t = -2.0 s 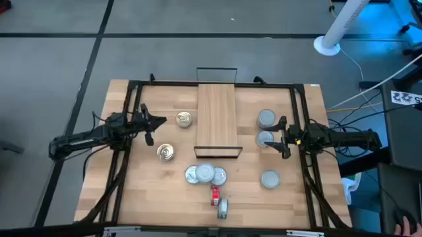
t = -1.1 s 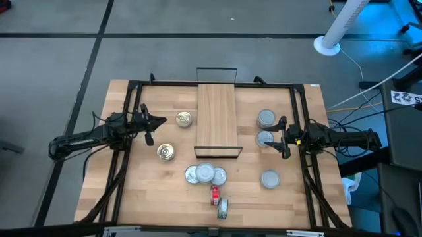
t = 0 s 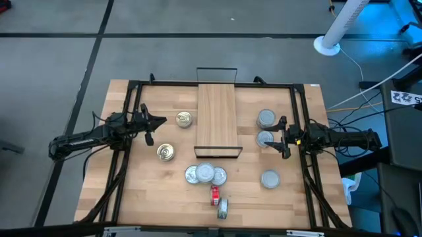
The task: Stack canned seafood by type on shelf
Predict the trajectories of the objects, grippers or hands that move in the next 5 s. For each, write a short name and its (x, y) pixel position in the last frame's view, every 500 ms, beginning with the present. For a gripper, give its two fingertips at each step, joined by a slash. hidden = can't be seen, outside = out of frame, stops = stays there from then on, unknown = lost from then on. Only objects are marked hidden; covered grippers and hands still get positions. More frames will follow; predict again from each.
robot's left gripper: (167, 120)/(167, 121) (166, 117)/(166, 119) (164, 119)/(164, 120) (180, 125)/(180, 126) (196, 158)/(197, 159) (209, 200)/(210, 200) (213, 210)/(215, 210) (208, 211)/(217, 210) (211, 209)/(220, 208) (216, 207)/(224, 207) (208, 205)/(214, 205)

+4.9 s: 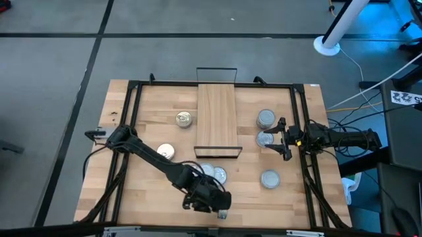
red seafood can: hidden (215, 195) (215, 195) (215, 195) (215, 195) (215, 196) (215, 197) (210, 195) hidden (220, 137) (212, 105)
robot's left gripper: (209, 210)/(216, 210) (209, 196)/(215, 196) (209, 196)/(218, 198) (210, 198)/(222, 200) (211, 196)/(223, 198) (211, 195)/(221, 197) (213, 197)/(218, 198) (208, 194)/(214, 196) (205, 192)/(210, 195) (212, 156)/(216, 160) (206, 105)/(210, 111)

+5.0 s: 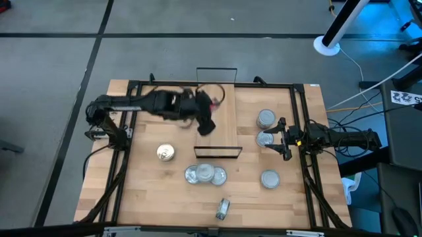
red seafood can: (212, 105) hidden hidden hidden hidden hidden hidden hidden hidden (207, 93) (207, 93)
robot's left gripper: (206, 105)/(210, 111) (203, 92)/(203, 99) (205, 88)/(204, 94) (207, 90)/(206, 95) (207, 91)/(205, 97) (208, 91)/(205, 100) (208, 91)/(205, 100) (205, 84)/(203, 94) (193, 92)/(193, 103) (183, 92)/(186, 103) (184, 100)/(186, 112)
robot's right gripper: (264, 145)/(263, 133) (264, 145)/(263, 133) (264, 145)/(263, 133) (264, 145)/(263, 133) (264, 145)/(263, 132) (264, 145)/(263, 132) (264, 145)/(263, 132) (267, 144)/(265, 131) (276, 144)/(272, 130) (263, 149)/(258, 133) (245, 178)/(235, 164)

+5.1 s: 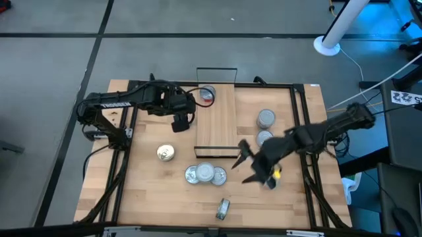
green seafood can: (223, 209) (223, 209) (223, 209) (223, 209) (224, 205) (226, 201) (230, 183) (238, 146) (243, 116) (237, 97) (231, 93)
robot's left gripper: (184, 101)/(187, 112) (188, 107)/(192, 118) (190, 114)/(195, 125) (191, 115)/(195, 127) (191, 115)/(195, 127) (190, 115)/(194, 127) (189, 109)/(193, 121) (188, 101)/(192, 113) (187, 97)/(191, 109) stops
robot's right gripper: (241, 183)/(231, 170) (234, 209)/(222, 198) (230, 212)/(219, 203) (230, 211)/(219, 203) (227, 209)/(222, 205) (230, 207)/(224, 201) (237, 176)/(232, 170) (247, 146)/(244, 139) (253, 113)/(251, 106) (239, 97)/(238, 91) (236, 96)/(235, 91)

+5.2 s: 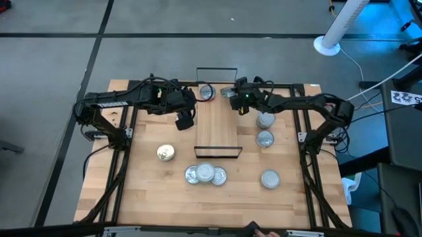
robot's left gripper: (187, 97)/(191, 109) (187, 97)/(191, 109) (187, 97)/(191, 109) (187, 97)/(191, 109) (187, 99)/(191, 110) (184, 101)/(188, 113) (182, 115)/(185, 127) (198, 137)/(200, 150) (202, 165)/(201, 178) (203, 175)/(202, 187) (204, 175)/(202, 186)
robot's right gripper: (233, 95)/(232, 89) (230, 98)/(230, 92) (231, 103)/(230, 96) (232, 103)/(231, 92) (238, 97)/(238, 86) (246, 90)/(248, 78) (260, 86)/(267, 74) (259, 119)/(260, 107) (253, 149)/(250, 134) (238, 180)/(234, 165) (225, 180)/(222, 169)

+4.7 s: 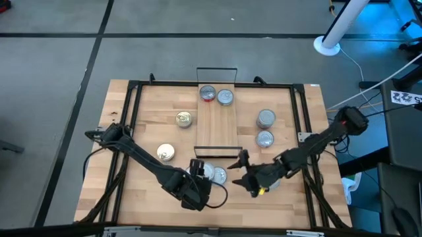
robot's left gripper: (204, 176)/(202, 187) (205, 174)/(202, 185) (205, 176)/(203, 183) (205, 177)/(204, 180) (204, 179)/(204, 179) (205, 179)/(205, 179) (206, 179)/(206, 179) (207, 179)/(207, 179) (209, 180)/(209, 180) stops
robot's right gripper: (231, 181)/(227, 168) (224, 181)/(220, 170) (221, 183)/(218, 171) (221, 182)/(218, 171) (221, 182)/(218, 171) (221, 182)/(218, 171) (221, 182)/(217, 172) (218, 179)/(215, 170) (218, 177)/(215, 168) stops

